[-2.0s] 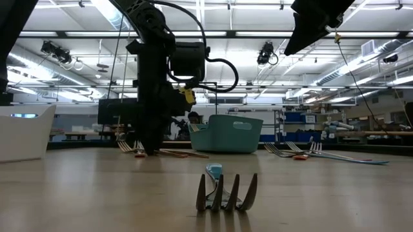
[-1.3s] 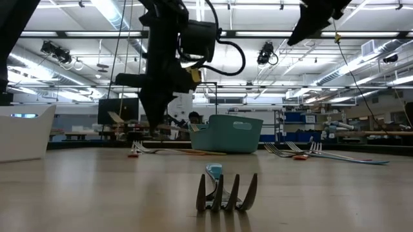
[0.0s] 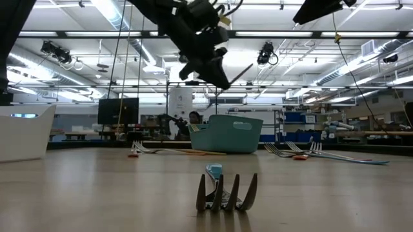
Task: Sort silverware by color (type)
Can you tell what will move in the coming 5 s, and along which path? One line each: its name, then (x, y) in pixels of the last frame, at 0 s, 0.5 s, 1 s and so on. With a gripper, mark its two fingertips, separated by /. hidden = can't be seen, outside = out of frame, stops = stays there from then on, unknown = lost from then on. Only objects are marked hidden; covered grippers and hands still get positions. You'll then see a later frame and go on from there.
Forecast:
gold fork: (226, 87) (237, 108) (223, 124) (219, 126) (217, 130) stops
teal plastic basket: (226, 134) (225, 134) (217, 135) stops
robot's left gripper: (229, 87)/(228, 88) (229, 116)/(228, 117) (225, 123)/(224, 124) (221, 124)/(220, 127) (221, 117)/(218, 124) (207, 109)/(202, 113) (195, 115)/(188, 118) (173, 127)/(166, 127) (164, 148)/(157, 151) (160, 153)/(155, 155) (158, 154)/(154, 155)

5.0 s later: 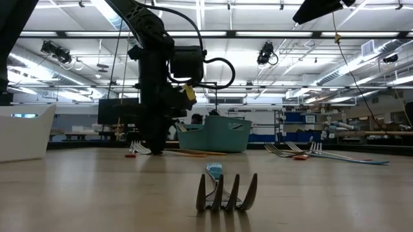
orange-handled silver fork: (170, 152) (170, 152) (166, 134) (158, 101) (137, 82) (104, 60) (78, 48) (62, 49) (46, 50) (34, 56) (24, 66)
robot's left gripper: (159, 154)/(155, 155) (158, 154)/(157, 154) (155, 134)/(155, 134) (139, 99)/(139, 99) (114, 82)/(112, 82) (87, 52)/(85, 52) (62, 55)/(59, 56) (48, 50)/(46, 50) (20, 59)/(19, 59) outside outside
robot's right gripper: (294, 21)/(299, 23) (293, 20)/(298, 21) (294, 22)/(297, 21) (285, 23)/(289, 22) (277, 23)/(280, 22) (273, 25)/(276, 25) (271, 23)/(274, 24) (271, 23)/(274, 24) (268, 21)/(272, 22) (264, 19)/(268, 21) (265, 20)/(269, 22)

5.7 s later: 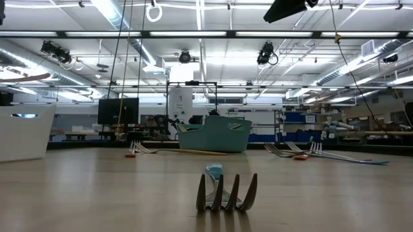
orange-handled silver fork: (10, 80) (4, 86) (4, 86) (2, 90) (1, 108) hidden hidden hidden hidden hidden hidden
robot's left gripper: outside outside outside outside outside outside outside outside (21, 81)/(18, 77) (62, 83)/(60, 78) (82, 108)/(77, 108)

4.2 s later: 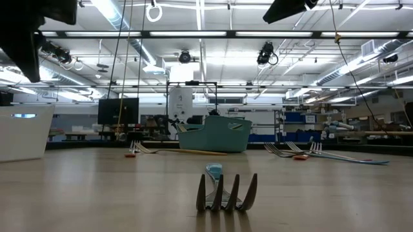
robot's left gripper: (38, 82)/(34, 77) (72, 93)/(69, 90) (87, 115)/(83, 116) (112, 118)/(108, 121) (131, 120)/(126, 123) (133, 131)/(125, 136) (135, 132)/(124, 136) (137, 132)/(125, 135) (142, 136)/(125, 139) (137, 149)/(120, 149) (136, 153)/(125, 154)
robot's right gripper: (264, 21)/(268, 23) (264, 21)/(268, 23) (264, 21)/(268, 23) (262, 18)/(266, 21) (255, 23)/(260, 25) (251, 32)/(256, 32) (254, 36)/(258, 35) stops

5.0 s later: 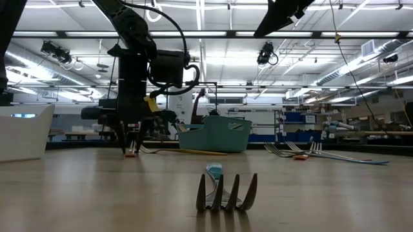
orange-handled silver fork: (132, 151) (131, 151) (124, 148) (126, 137) (133, 120) (132, 102) (121, 79) (111, 52) (85, 43) (54, 41) (27, 31)
robot's left gripper: (136, 153)/(125, 154) (131, 154)/(129, 154) (121, 152)/(120, 152) (119, 141)/(119, 141) (131, 122)/(130, 123) (134, 102)/(134, 102) (120, 82)/(119, 82) (112, 53)/(112, 54) (81, 48)/(81, 48) (53, 45)/(53, 45) (20, 38)/(20, 38)
robot's right gripper: (255, 37)/(259, 36) (255, 37)/(259, 36) (255, 37)/(259, 36) (255, 37)/(259, 36) (255, 37)/(259, 36) (255, 37)/(259, 37) (255, 37)/(259, 36) (250, 31)/(254, 31) (242, 19)/(246, 20) (240, 16)/(244, 18) (240, 16)/(243, 17)

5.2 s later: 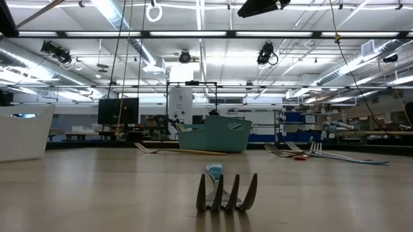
orange-handled silver fork: (16, 28) (9, 40) (5, 53) (4, 69) (4, 77) (3, 79) (1, 81) (1, 82) (1, 83) hidden hidden
white plastic basket: (22, 133) (22, 133) (22, 133) (20, 133) (19, 133) (19, 133) (10, 133) (10, 133) (8, 133) stops
robot's left gripper: (13, 36)/(13, 36) outside outside outside outside outside outside outside outside outside outside

